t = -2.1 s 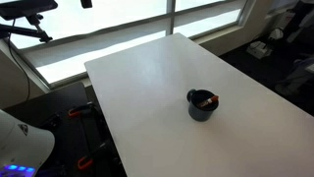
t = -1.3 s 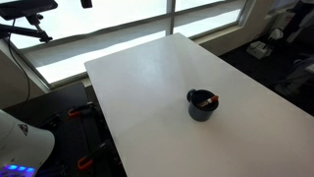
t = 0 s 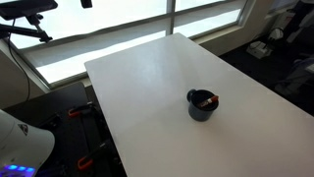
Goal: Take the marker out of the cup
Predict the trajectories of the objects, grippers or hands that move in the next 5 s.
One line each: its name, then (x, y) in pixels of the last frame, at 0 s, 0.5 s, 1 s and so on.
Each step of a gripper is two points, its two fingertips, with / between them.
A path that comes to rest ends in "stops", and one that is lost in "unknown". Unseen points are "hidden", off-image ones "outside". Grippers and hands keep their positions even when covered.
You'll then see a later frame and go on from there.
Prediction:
gripper: (89, 6)/outside (101, 3)/outside (136, 13)/outside (171, 24)/(156, 10) (196, 41)/(182, 28) (212, 64)/(198, 49) (209, 74)/(197, 59) (210, 81)/(199, 65) (198, 78)/(191, 60) (214, 81)/(204, 63) (213, 82)/(204, 63)

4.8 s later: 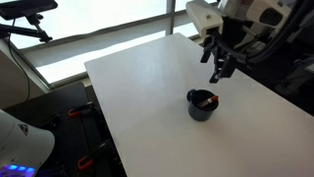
gripper: (213, 82)/(204, 63) (209, 82)/(200, 64) (211, 95)/(203, 78) (223, 114)/(215, 95) (228, 123)/(219, 103) (230, 121)/(220, 102) (235, 120)/(224, 100) (230, 119)/(218, 99) (224, 113)/(212, 93) (202, 88)/(190, 73) (205, 90)/(193, 74)

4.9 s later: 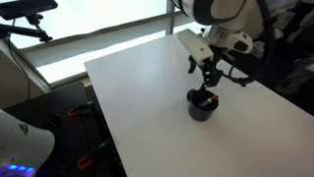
gripper: (202, 89)/(191, 74) (209, 91)/(198, 76) (213, 97)/(203, 80) (214, 100)/(205, 84) (211, 102)/(203, 86) (207, 102)/(200, 87) (215, 100)/(208, 84) (214, 100)/(207, 84) (212, 98)/(205, 83) (219, 101)/(214, 85) (221, 101)/(217, 89)

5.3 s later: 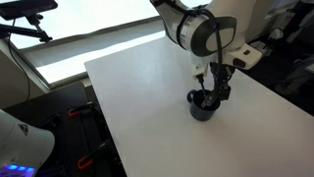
gripper: (221, 101)/(217, 89) (222, 102)/(217, 86) (223, 103)/(218, 87) (224, 98)/(219, 81) (214, 96)/(207, 79) (209, 102)/(202, 84) (214, 105)/(207, 87) (217, 108)/(210, 90) (218, 109)/(212, 94) (219, 104)/(218, 100) (219, 104)/(218, 100)

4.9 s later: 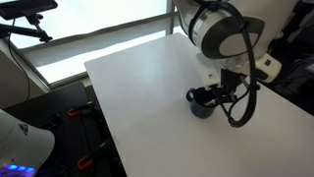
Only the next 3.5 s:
marker with red cap: (211, 103) (213, 101) (225, 93) (243, 95) (237, 105) (233, 112) (231, 119) (230, 126)
gripper: (219, 104)/(218, 100) (221, 103)/(220, 99) (240, 92)/(238, 88) (260, 94)/(258, 89) (251, 106)/(250, 101) (246, 117)/(244, 113) (244, 122)/(243, 117) (244, 126)/(241, 116)

